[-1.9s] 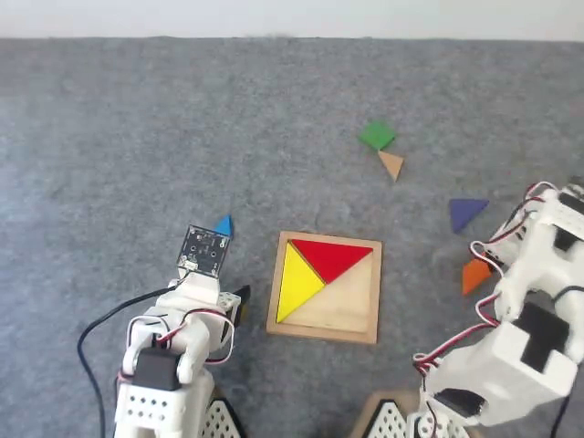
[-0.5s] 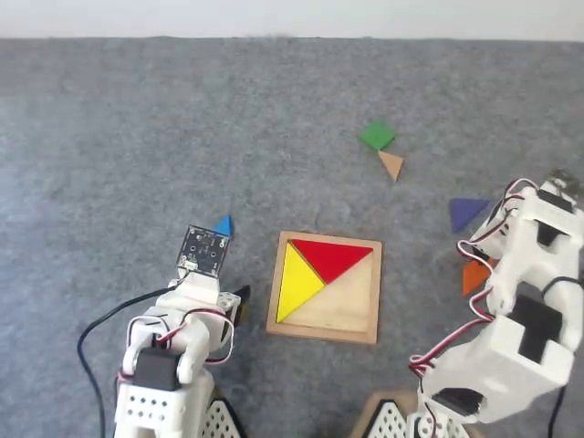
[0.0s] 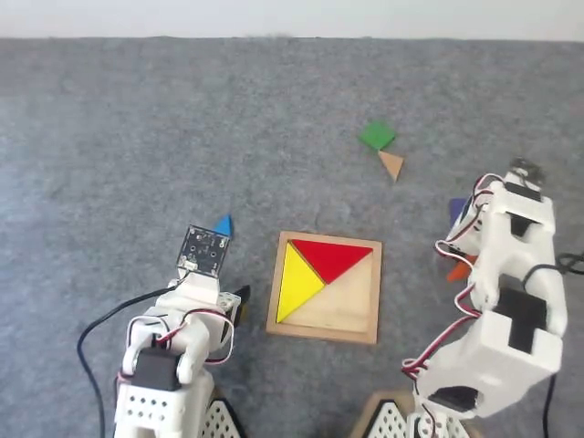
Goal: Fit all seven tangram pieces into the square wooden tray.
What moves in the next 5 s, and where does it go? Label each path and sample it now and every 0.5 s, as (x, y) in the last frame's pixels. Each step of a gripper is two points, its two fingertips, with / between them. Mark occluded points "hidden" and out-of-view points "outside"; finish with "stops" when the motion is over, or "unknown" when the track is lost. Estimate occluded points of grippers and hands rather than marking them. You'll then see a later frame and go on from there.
orange parallelogram: (465, 265) (457, 262) (456, 263) (401, 267) (346, 272) (353, 263) (369, 259) (382, 265) (392, 273) stops
right gripper: (455, 253)/(475, 270) (448, 252)/(470, 266) (447, 252)/(470, 266) (391, 257)/(415, 266) (334, 263)/(360, 267) (342, 254)/(368, 264) (360, 249)/(385, 261) (366, 248)/(392, 258) (368, 248)/(396, 256) (387, 254)/(414, 257) (399, 261)/(425, 259)

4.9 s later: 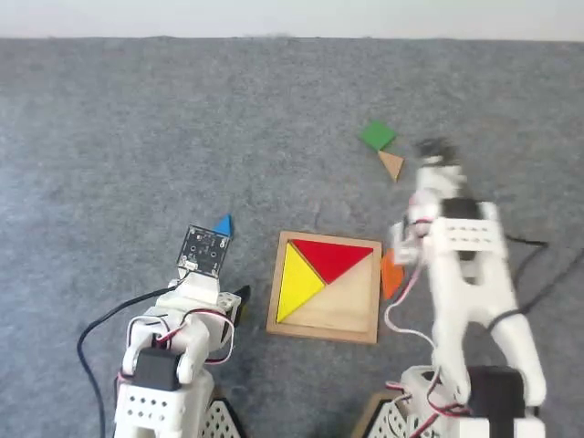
orange parallelogram: (392, 273) (392, 275) (396, 277) (400, 277) (409, 273) (409, 270) (402, 271) (358, 286) (356, 282) stops
right gripper: (402, 258)/(429, 257) (386, 270)/(411, 266) (383, 276)/(407, 270) (387, 277)/(411, 271) (397, 275)/(421, 268) (396, 271)/(420, 262) (390, 266)/(415, 265) (346, 280)/(372, 284) (345, 274)/(371, 283) (347, 268)/(374, 275) (347, 266)/(376, 271)

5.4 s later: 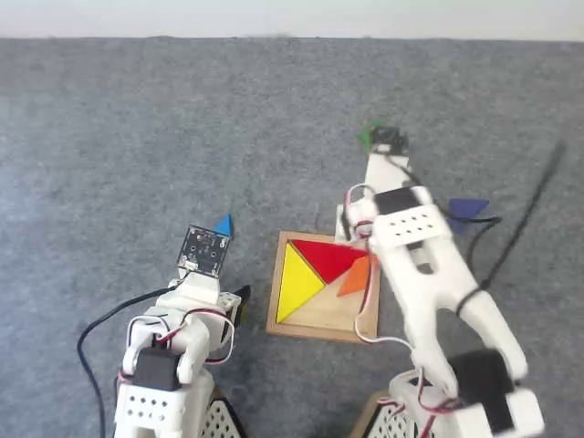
right gripper: (351, 255)/(381, 258) (355, 262)/(382, 262) (359, 269)/(383, 267) (359, 277)/(380, 272) (370, 272)/(388, 269) (368, 281)/(385, 277) (366, 279)/(383, 276) (364, 277)/(381, 274) (368, 279)/(385, 276) (403, 233)/(422, 232) (390, 199)/(412, 193)

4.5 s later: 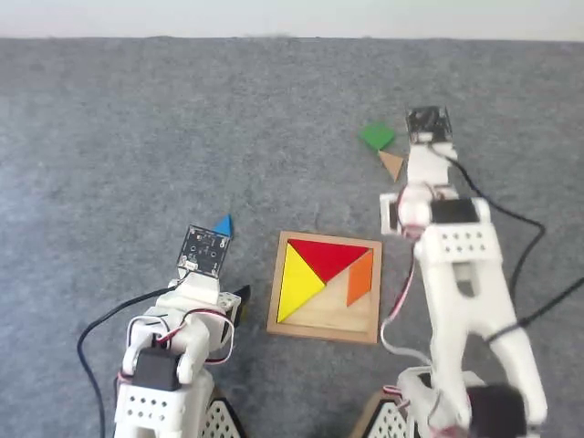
small tan triangle: (391, 164) hidden hidden hidden (393, 178) (393, 188) (393, 188) hidden (388, 193) (386, 195) hidden
right gripper: (403, 233)/(422, 232) (390, 199)/(412, 193) (379, 173)/(403, 164) (381, 171)/(404, 162) (388, 172)/(409, 164) (390, 172)/(413, 167) (387, 185)/(412, 184) (376, 190)/(401, 188) (379, 189)/(399, 188) (377, 192)/(396, 190) (347, 246)/(356, 230)

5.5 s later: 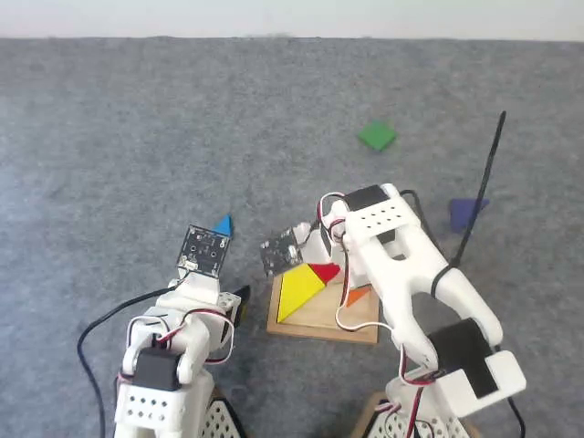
small tan triangle: (339, 278) (335, 292) (334, 292) (333, 292) (332, 292) (332, 293) (332, 293) (332, 294) (330, 295) hidden hidden
right gripper: (343, 287)/(338, 268) (341, 297)/(329, 284) (345, 280)/(337, 262) (348, 262)/(345, 240) (348, 266)/(350, 244) (346, 284)/(352, 266) (344, 302)/(354, 287) (342, 305)/(353, 291) (339, 295)/(349, 284) (328, 310)/(335, 299) (332, 307)/(339, 297)

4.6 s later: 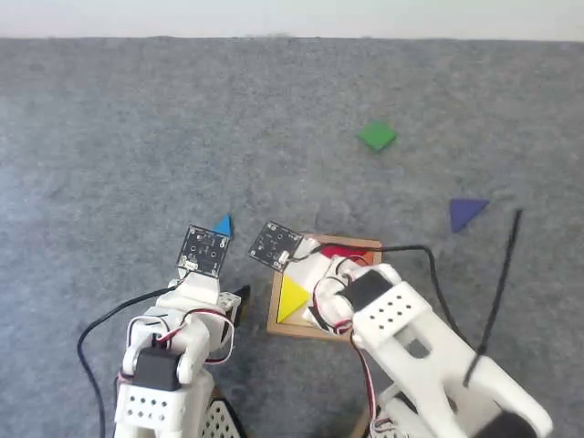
green square: (377, 136) (377, 136) (377, 136) hidden hidden hidden hidden hidden hidden (375, 200) hidden
right gripper: (326, 314)/(332, 304) (333, 305)/(340, 296) (348, 286)/(356, 276) (354, 210)/(366, 198) (360, 156)/(380, 139) (364, 147)/(388, 129) (366, 145)/(388, 127) (374, 152)/(395, 134) (382, 161)/(403, 143) (369, 199)/(390, 182) (335, 283)/(354, 264)

